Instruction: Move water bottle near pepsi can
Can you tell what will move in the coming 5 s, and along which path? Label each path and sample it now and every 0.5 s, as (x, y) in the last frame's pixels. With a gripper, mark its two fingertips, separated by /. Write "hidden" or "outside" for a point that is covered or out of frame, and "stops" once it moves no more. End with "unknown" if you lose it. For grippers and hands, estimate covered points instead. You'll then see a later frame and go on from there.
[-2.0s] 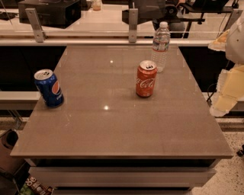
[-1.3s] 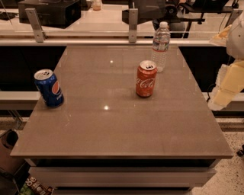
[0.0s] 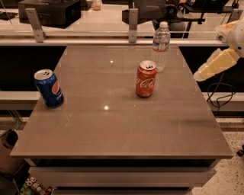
robot gripper with yellow fingers: (196, 77)/(216, 29) (187, 71)/(210, 30) (181, 64)/(207, 30) (176, 58)/(201, 27) (162, 53)/(189, 26) (161, 52)/(187, 27) (156, 49)/(180, 29) (152, 47)/(170, 31) (152, 45)/(161, 35) (152, 43)/(156, 37) (151, 42)/(155, 36)

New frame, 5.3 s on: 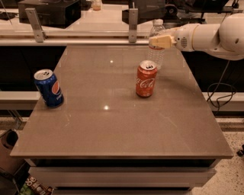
clear plastic water bottle: (157, 45) (155, 39) (153, 33) (150, 29) (142, 30) (131, 33) (120, 40) (112, 48) (104, 60) (103, 62) (100, 66)
robot gripper with yellow fingers: (150, 41)/(154, 35) (148, 35)/(153, 29) (147, 29)/(151, 22) (143, 24)/(148, 18) (135, 25)/(140, 18) (123, 30)/(128, 22) (112, 36)/(117, 27) (103, 45)/(109, 35) (93, 57)/(99, 47) (93, 58)/(98, 48) (90, 61)/(96, 52)

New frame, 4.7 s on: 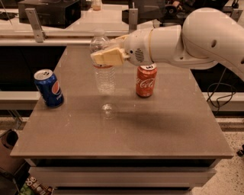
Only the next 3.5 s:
clear plastic water bottle: (103, 62) (99, 67) (95, 69) (88, 71) (84, 77) (81, 80) stops
robot gripper with yellow fingers: (93, 58)/(98, 48) (89, 62)/(95, 53) (86, 65)/(91, 56) (78, 68)/(84, 58) (73, 74)/(79, 64) (70, 77)/(76, 68) stops

